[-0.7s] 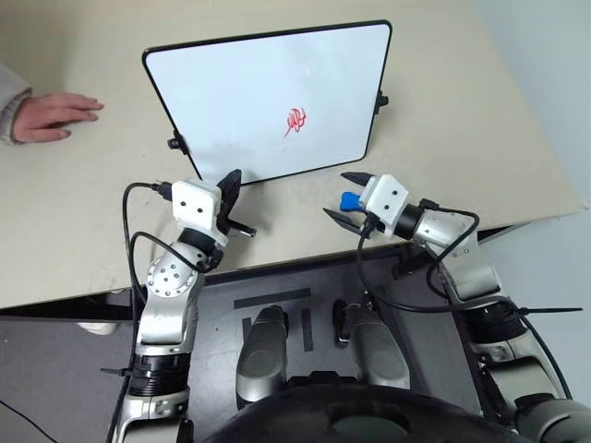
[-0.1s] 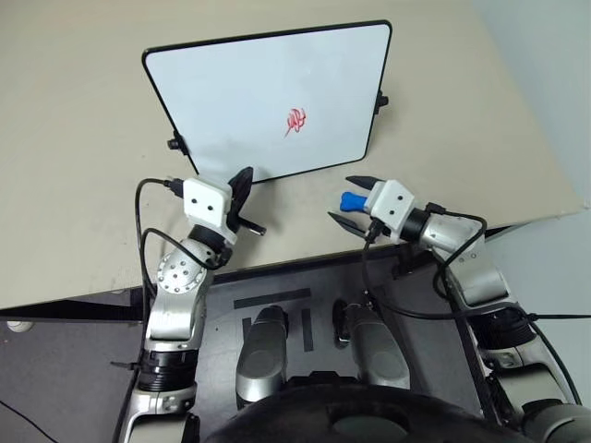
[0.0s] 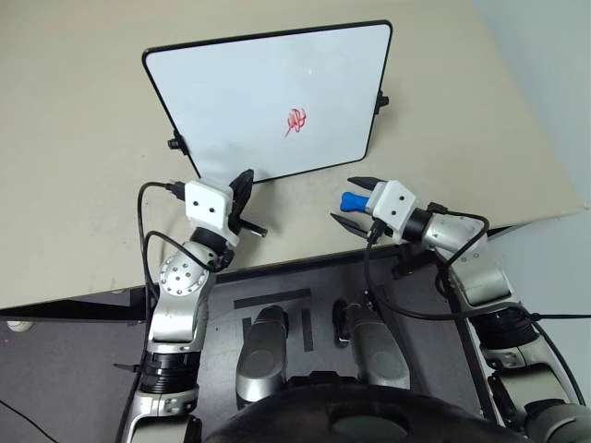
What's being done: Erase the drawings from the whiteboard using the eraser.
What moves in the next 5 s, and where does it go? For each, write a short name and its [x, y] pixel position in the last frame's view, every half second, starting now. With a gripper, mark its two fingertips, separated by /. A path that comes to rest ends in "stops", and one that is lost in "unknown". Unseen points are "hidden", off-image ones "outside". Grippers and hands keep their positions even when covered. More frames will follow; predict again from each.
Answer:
blue bone-shaped eraser: [362, 205] [362, 205] [363, 204] [364, 202] [344, 169] [317, 132] [314, 129] [315, 130] [315, 133] [307, 132] [299, 131]
black-framed whiteboard: [274, 102] [275, 102] [276, 102] [277, 102] [275, 102] [269, 100] [266, 97] [265, 96] [264, 96] [261, 97] [258, 98]
right gripper: [347, 179]/[330, 213] [352, 194]/[337, 228] [356, 201]/[344, 225] [357, 201]/[351, 209] [338, 170]/[335, 175] [312, 134]/[310, 140] [309, 131]/[306, 136] [311, 131]/[307, 138] [311, 134]/[308, 140] [303, 133]/[300, 140] [295, 133]/[292, 140]

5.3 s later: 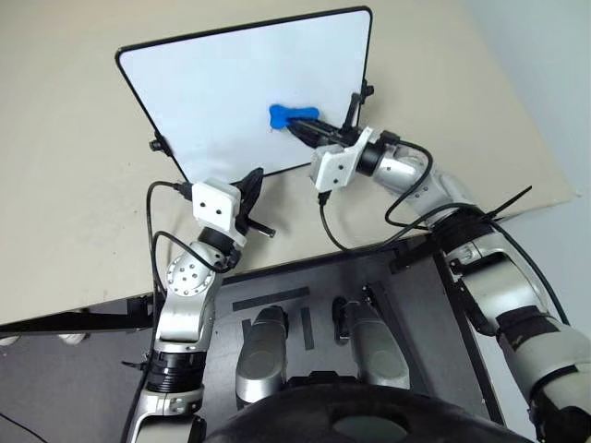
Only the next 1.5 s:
blue bone-shaped eraser: [294, 116] [299, 112] [304, 107] [310, 108]
right gripper: [289, 119]/[286, 126] [294, 114]/[291, 122] [299, 110]/[296, 117] [305, 111]/[302, 118]

